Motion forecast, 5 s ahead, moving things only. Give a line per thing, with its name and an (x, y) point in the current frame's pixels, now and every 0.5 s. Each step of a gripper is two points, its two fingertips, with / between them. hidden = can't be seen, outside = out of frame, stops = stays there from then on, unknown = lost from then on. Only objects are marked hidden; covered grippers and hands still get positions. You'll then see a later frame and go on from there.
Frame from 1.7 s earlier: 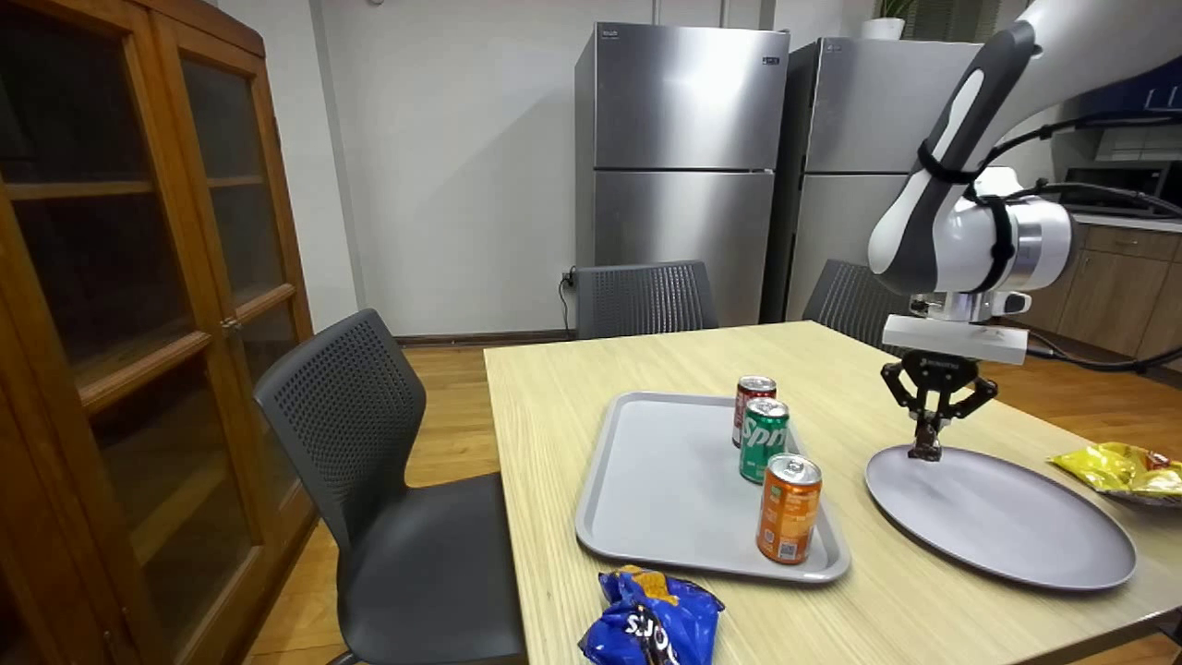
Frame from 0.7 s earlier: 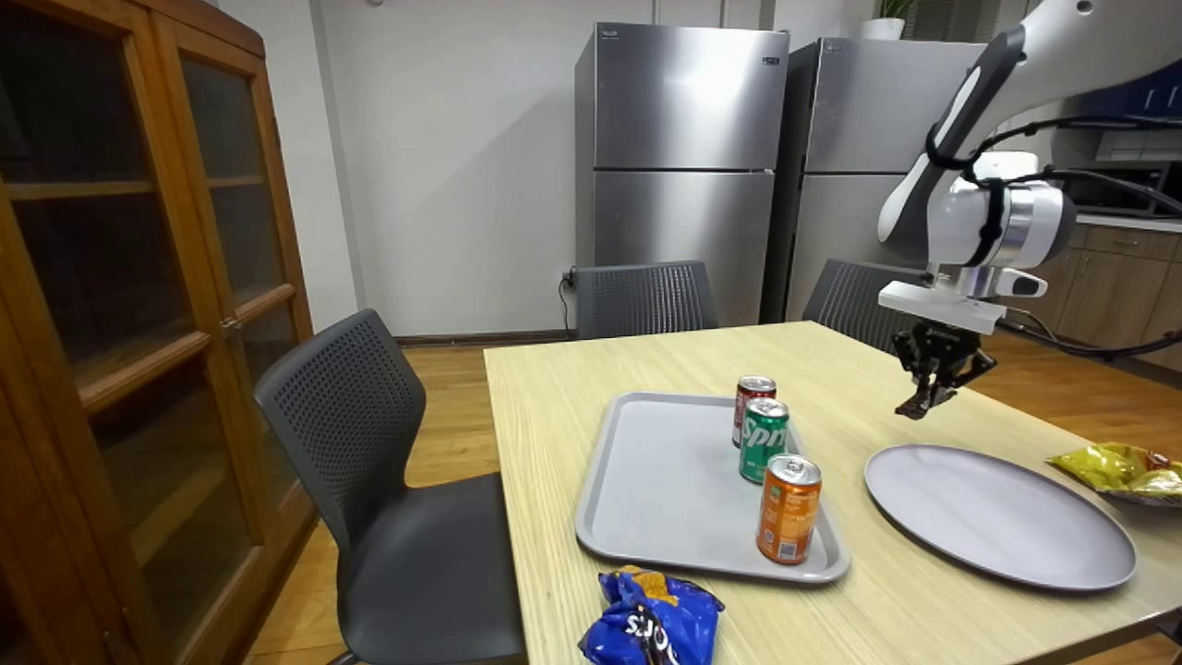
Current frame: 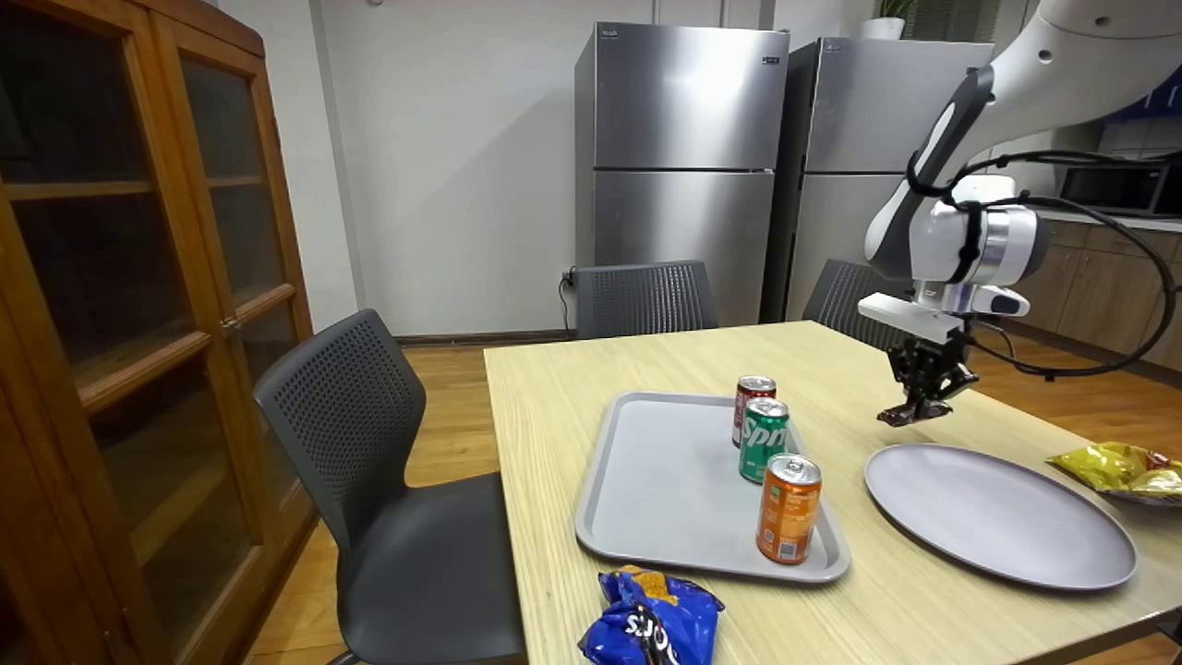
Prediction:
gripper: (921, 418)/(913, 414) (919, 426)/(909, 421) (934, 419)/(896, 400) (950, 393)/(888, 375) (959, 381)/(888, 371) (961, 381)/(890, 371) (926, 367)/(859, 356) (869, 360)/(807, 346) (826, 363)/(766, 348) (803, 373)/(743, 361) (796, 387)/(736, 375)

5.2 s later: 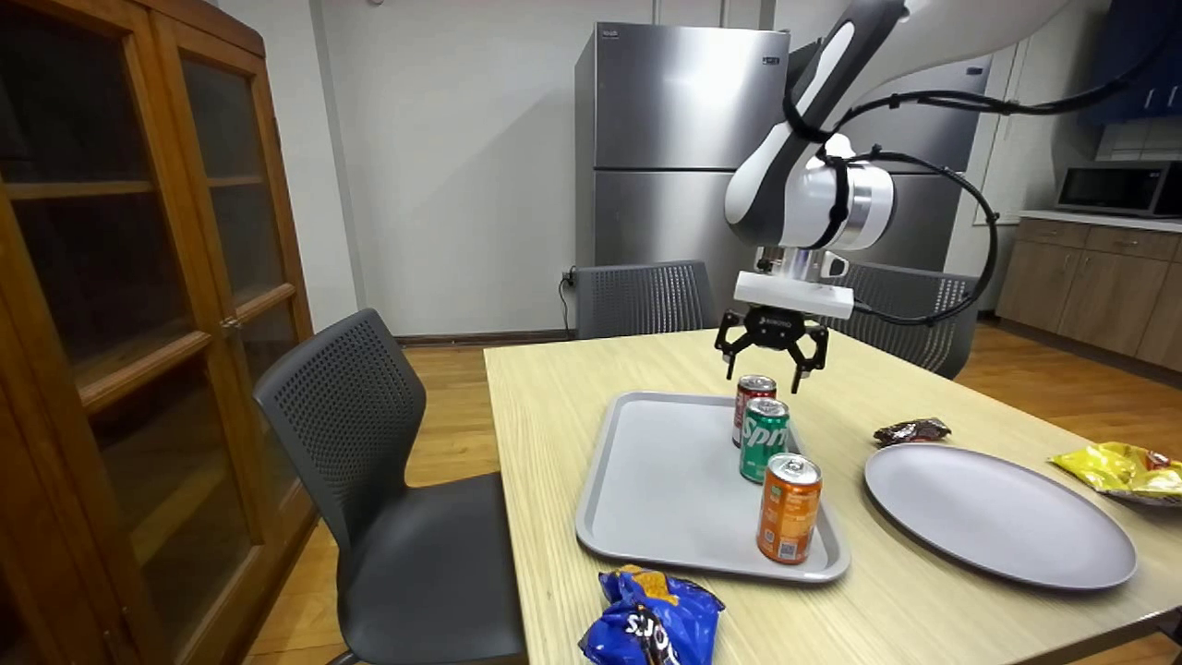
red soda can: (754, 412) (754, 412) (752, 412) (753, 410) (774, 386) (804, 369) (852, 377) (901, 388) (929, 401) (945, 415) (946, 430)
gripper: (792, 391)/(732, 380) (784, 398)/(726, 387) (775, 402)/(731, 395) (775, 402)/(735, 396) (787, 372)/(748, 367) (826, 356)/(786, 351) (875, 365)/(833, 360) (930, 378)/(884, 372) (964, 390)/(915, 384) (973, 405)/(924, 398) (972, 419)/(923, 412)

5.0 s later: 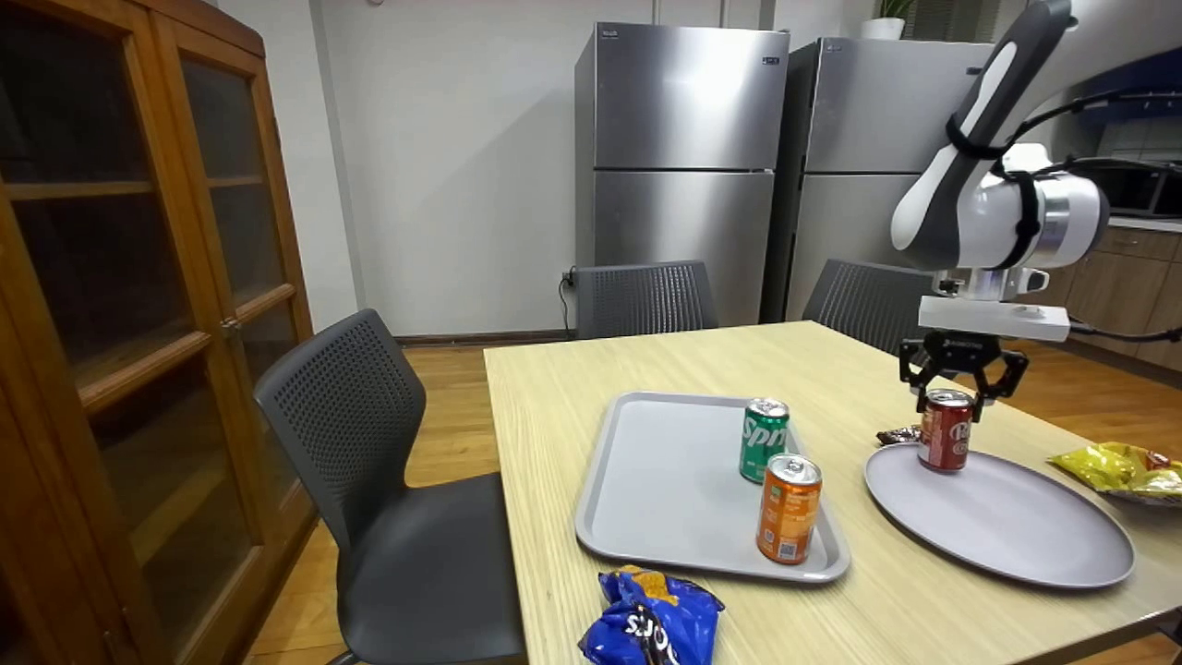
gripper: (972, 419)/(923, 412) (983, 415)/(916, 405) (981, 381)/(909, 370) (940, 351)/(872, 341) (881, 352)/(817, 340) (835, 365)/(772, 351) (822, 380)/(759, 366) (823, 382)/(760, 368) (807, 396)/(744, 384) (803, 403)/(740, 396) (800, 406)/(738, 401)

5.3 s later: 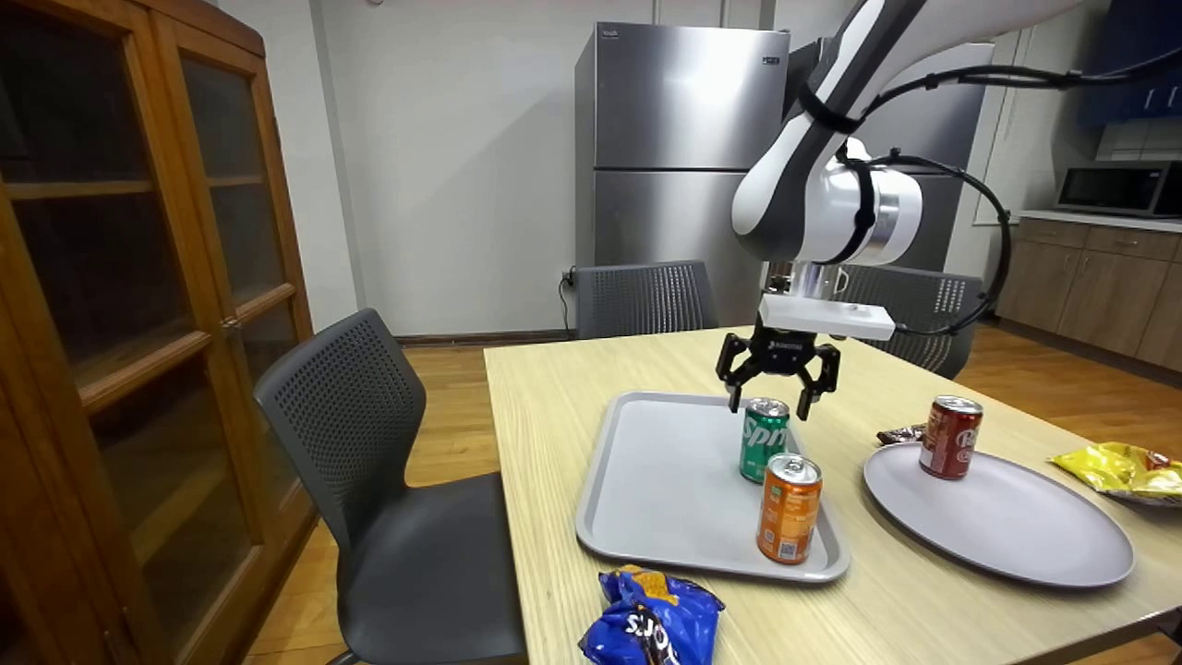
green Sprite can: (763, 441) (763, 441) (763, 441) (782, 425) (804, 410) (852, 419) (915, 429) (977, 437) (1015, 450) (1031, 467) (1034, 481)
gripper: (798, 417)/(736, 412) (797, 427)/(738, 424) (787, 431)/(746, 429) (794, 415)/(752, 412) (829, 402)/(786, 397) (878, 414)/(830, 406) (943, 421)/(891, 412) (1015, 432)/(957, 422) (1054, 442)/(992, 430) (1069, 463)/(1005, 450) (1073, 478)/(1009, 464)

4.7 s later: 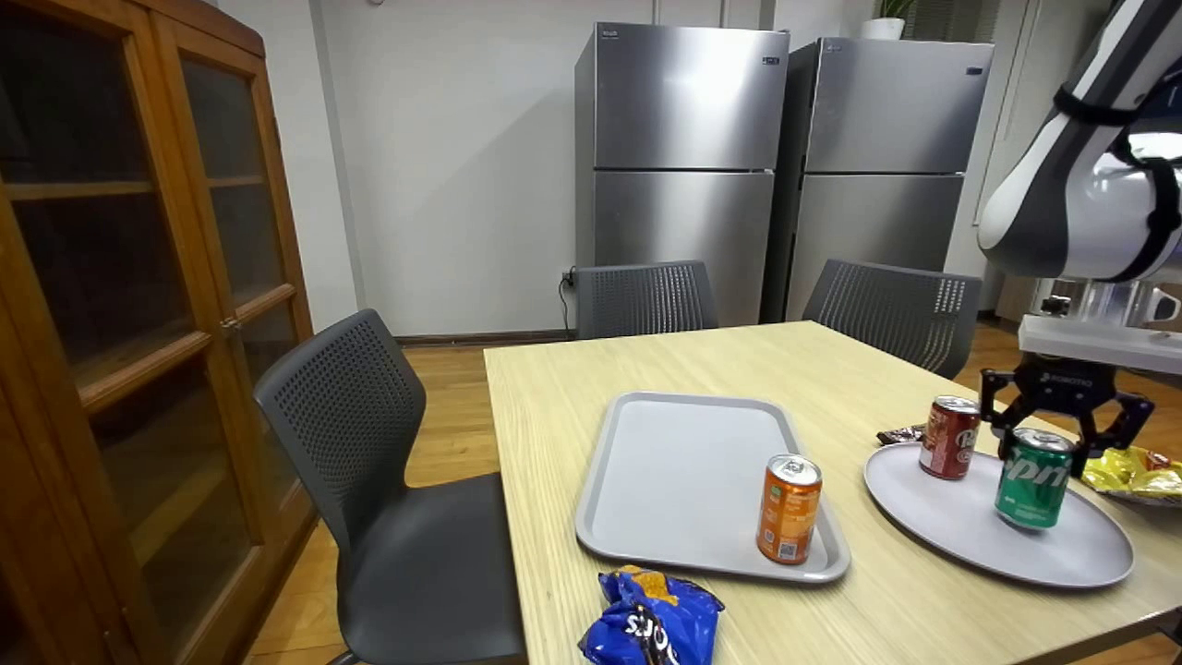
gripper: (1071, 473)/(1007, 459) (1081, 473)/(1001, 456) (1080, 441)/(988, 423) (1042, 391)/(957, 376) (964, 369)/(888, 359) (900, 377)/(829, 366) (898, 378)/(828, 368) (867, 376)/(799, 368) (832, 374)/(766, 370) (825, 403)/(764, 409) (816, 425)/(758, 439)

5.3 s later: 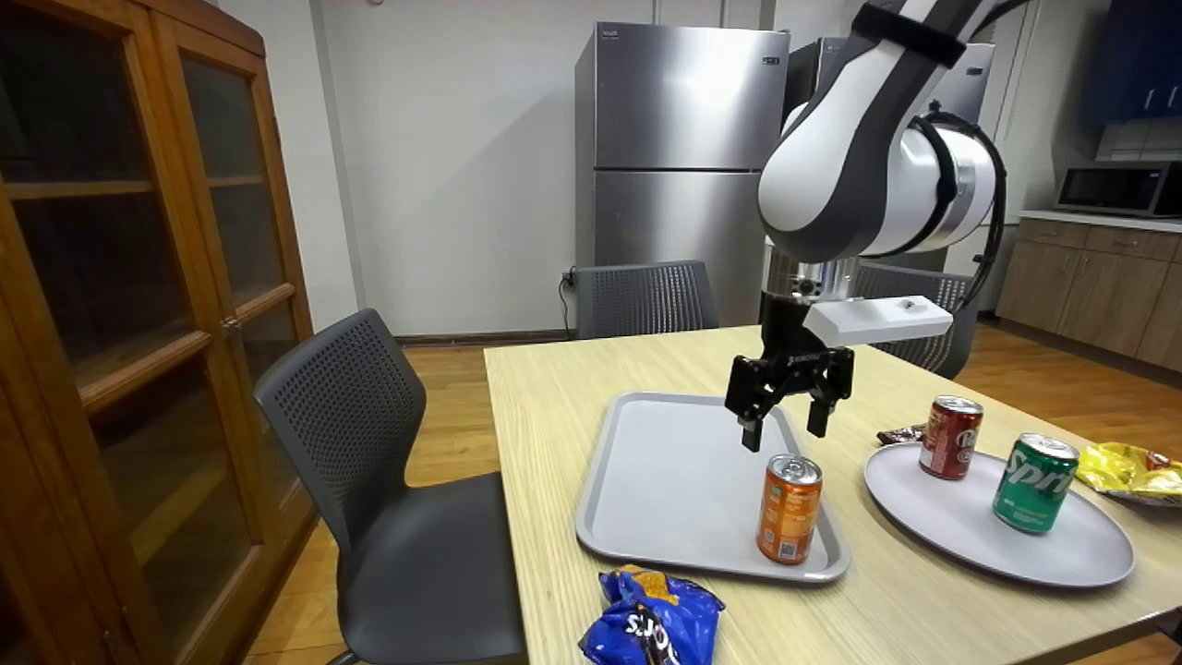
gripper: (811, 433)/(754, 448) (800, 449)/(744, 466) (795, 467)/(740, 487) (796, 472)/(743, 494) (805, 479)/(751, 502) (812, 477)/(757, 500) (814, 478)/(759, 501) (816, 480)/(761, 504) (809, 489)/(770, 506) (808, 489)/(771, 504) (818, 454)/(780, 466)

